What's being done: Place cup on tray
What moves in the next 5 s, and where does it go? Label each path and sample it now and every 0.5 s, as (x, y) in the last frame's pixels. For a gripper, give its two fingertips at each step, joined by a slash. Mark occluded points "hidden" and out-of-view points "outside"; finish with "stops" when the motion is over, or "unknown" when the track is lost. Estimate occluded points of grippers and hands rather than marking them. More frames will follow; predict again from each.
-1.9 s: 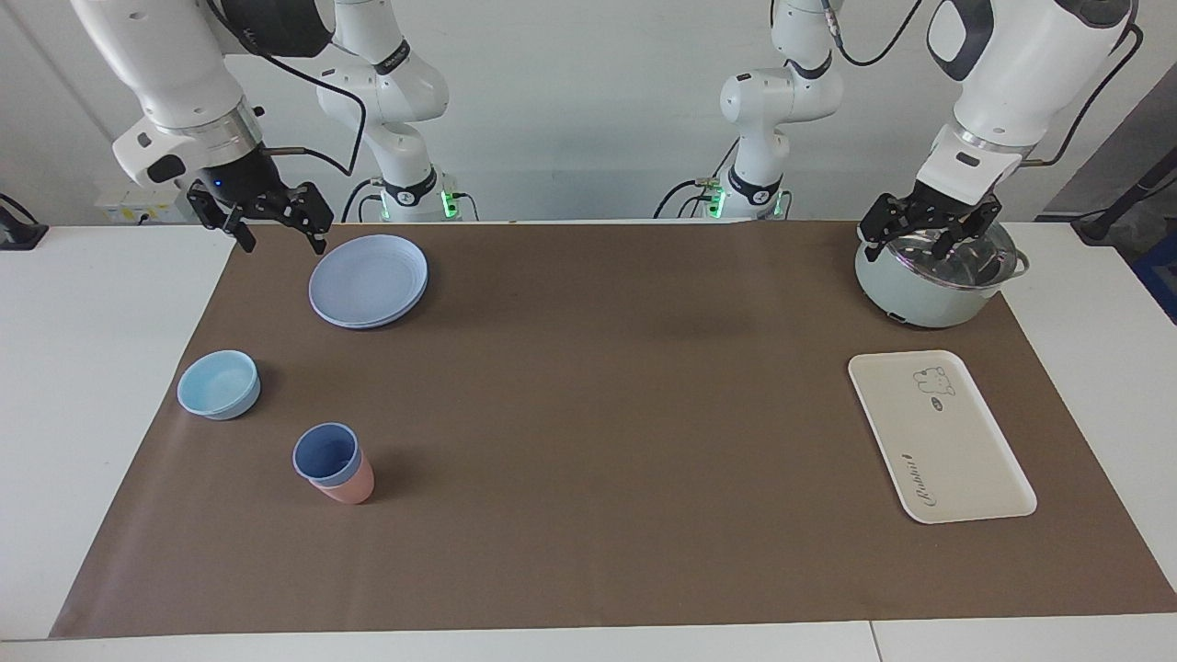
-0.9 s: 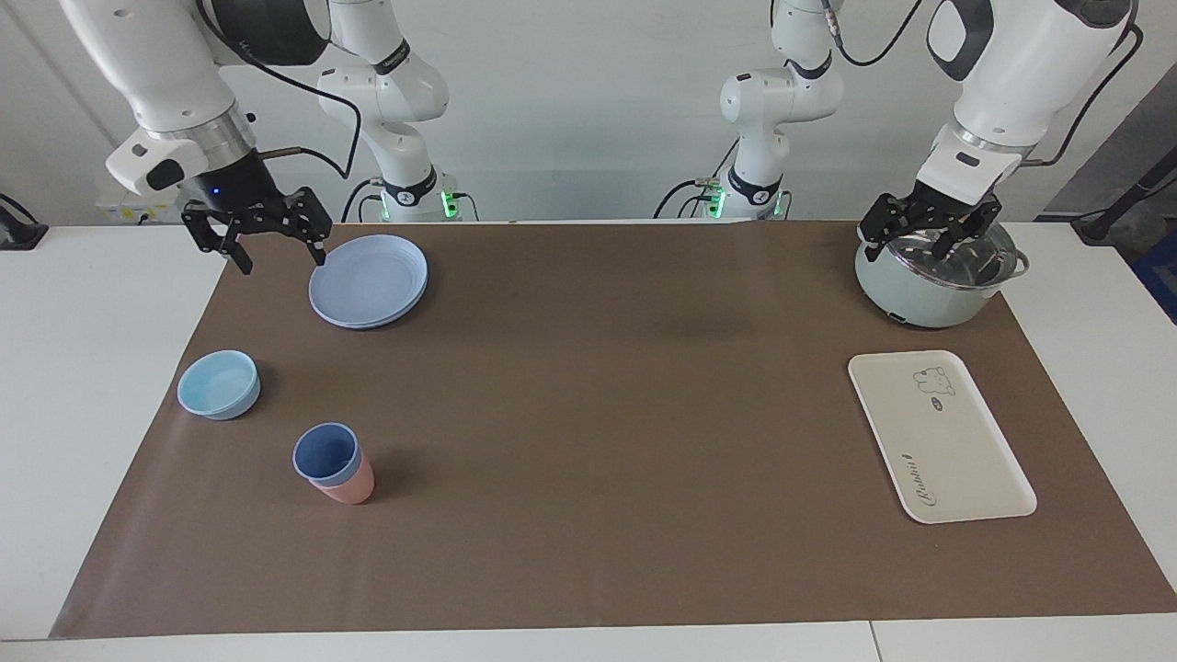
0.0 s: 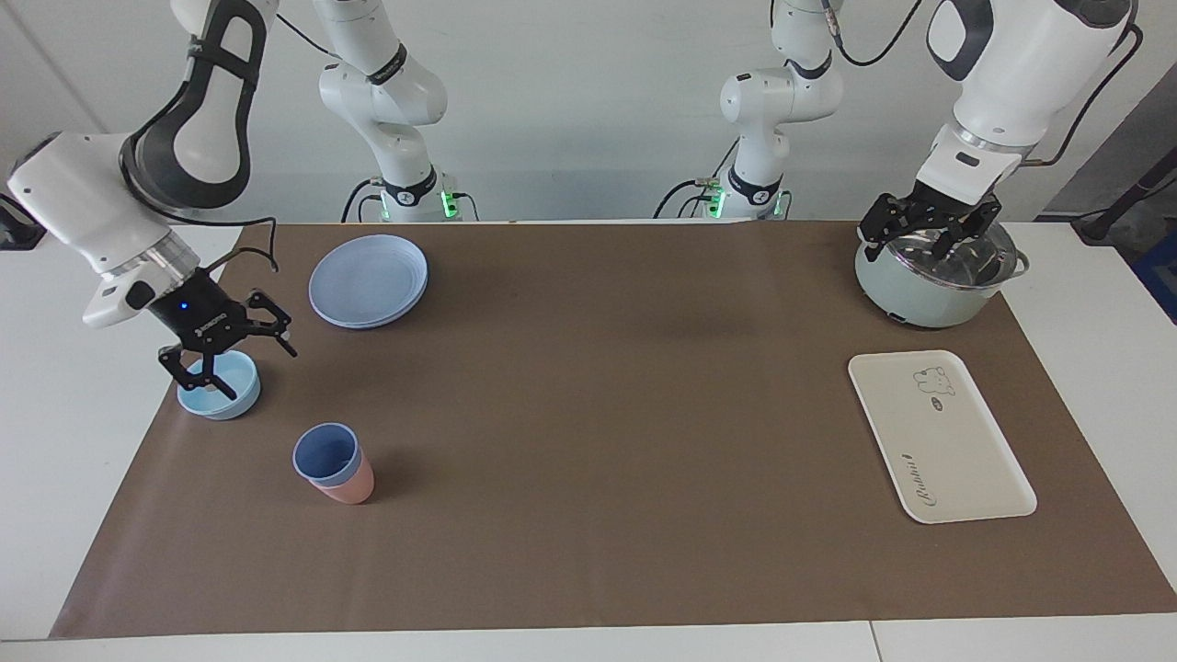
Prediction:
blue cup: (331, 460) (331, 460) (331, 460) (331, 460) (332, 460) (333, 461) (333, 462) (335, 464) (339, 460) (358, 414) (417, 365)
pink cup: (338, 469) (338, 469) (338, 469) (338, 469) (340, 469) (340, 470) (340, 471) (342, 473) (345, 469) (357, 425) (408, 373)
robot's left gripper: (874, 256)/(936, 254) (874, 256)/(936, 254) (874, 256)/(936, 254) (874, 256)/(936, 254) (874, 256)/(936, 254) (874, 256)/(936, 254) (868, 256)/(930, 254) (866, 256)/(928, 254) (845, 261)/(904, 263) (747, 279)/(790, 286) (560, 294)/(599, 309)
robot's right gripper: (245, 418)/(298, 376) (276, 463)/(323, 419) (289, 481)/(335, 437) (301, 485)/(348, 441) (313, 488)/(359, 444) (314, 493)/(361, 449) (324, 493)/(370, 449) (326, 495)/(367, 456) (329, 498)/(373, 459) (336, 450)/(381, 409) (398, 395)/(438, 356)

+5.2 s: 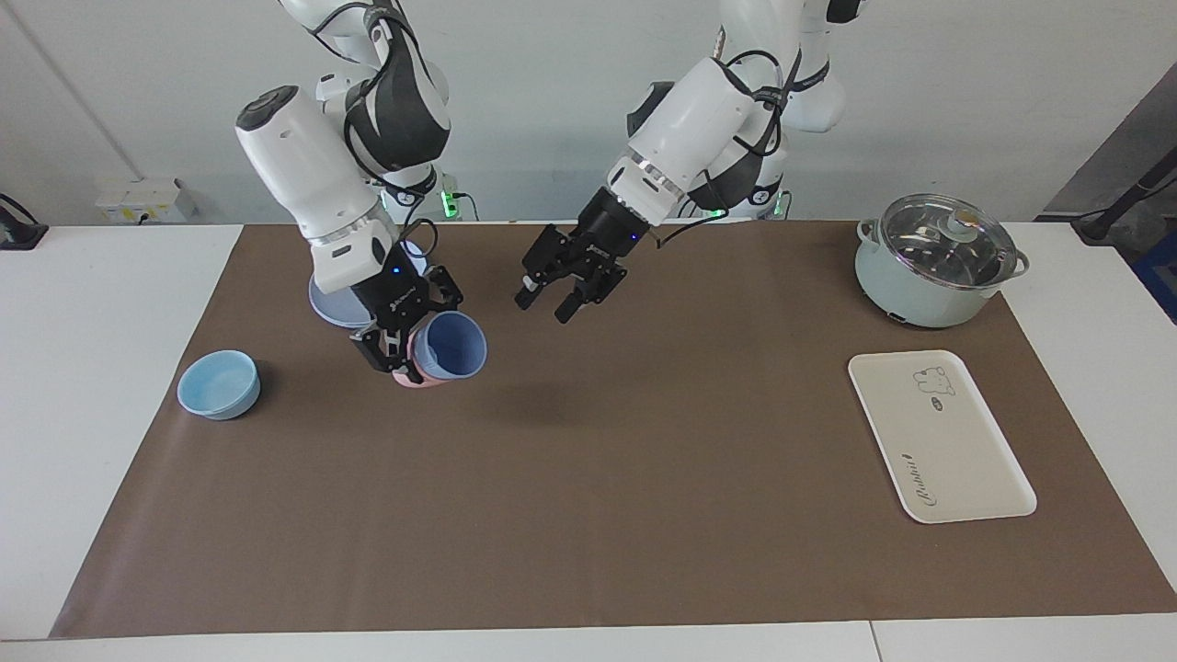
blue cup: (441, 348) (464, 342) (466, 341) (466, 339) (465, 337) (567, 326) (783, 366) (925, 387) (943, 406) (952, 426) (957, 432)
pink cup: (429, 355) (449, 347) (449, 346) (448, 346) (447, 346) (449, 346) (441, 349) (404, 378) (369, 420) (335, 462) (336, 468)
robot's left gripper: (524, 306)/(559, 319) (499, 313)/(529, 324) (487, 342)/(511, 348) (492, 344)/(496, 345) (500, 336)/(504, 337) (591, 328)/(595, 329) (805, 359)/(809, 359) (960, 382)/(964, 382) (987, 398)/(991, 398) (980, 422)/(985, 421) (980, 421)/(1020, 415)
robot's right gripper: (421, 381)/(459, 342) (440, 374)/(474, 336) (448, 371)/(479, 334) (443, 370)/(474, 334) (440, 369)/(472, 332) (444, 368)/(476, 331) (438, 370)/(470, 334) (385, 403)/(431, 367) (312, 454)/(362, 417) (312, 488)/(359, 449) (320, 489)/(364, 452)

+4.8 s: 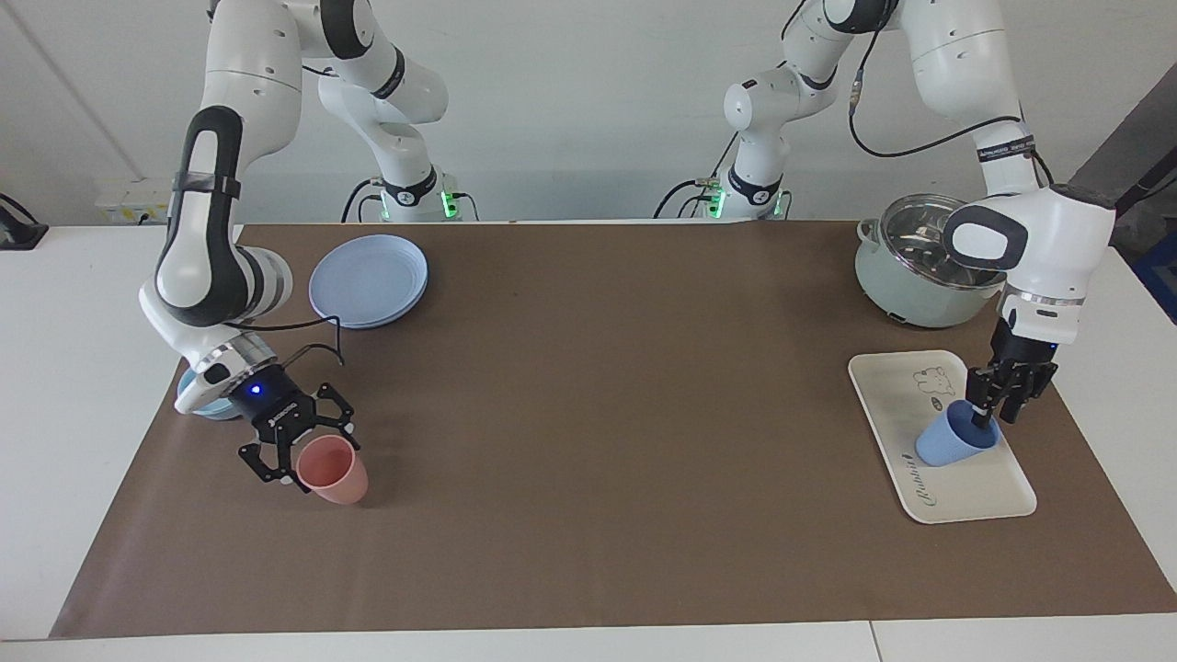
robot's left gripper: (984, 425)/(1007, 420) (969, 385)/(1015, 385) (893, 303)/(953, 306) (881, 275)/(946, 277) (902, 263)/(966, 263) (909, 262)/(972, 261) (912, 259)/(973, 258) (908, 259)/(970, 259) (905, 259)/(966, 258) (910, 264)/(972, 264) (925, 271)/(990, 269)
robot's right gripper: (313, 491)/(358, 453) (325, 486)/(368, 449) (313, 484)/(362, 443) (291, 460)/(347, 416) (274, 415)/(332, 372) (292, 378)/(353, 345) (303, 326)/(369, 309) (252, 259)/(325, 252) (256, 247)/(324, 248) stops

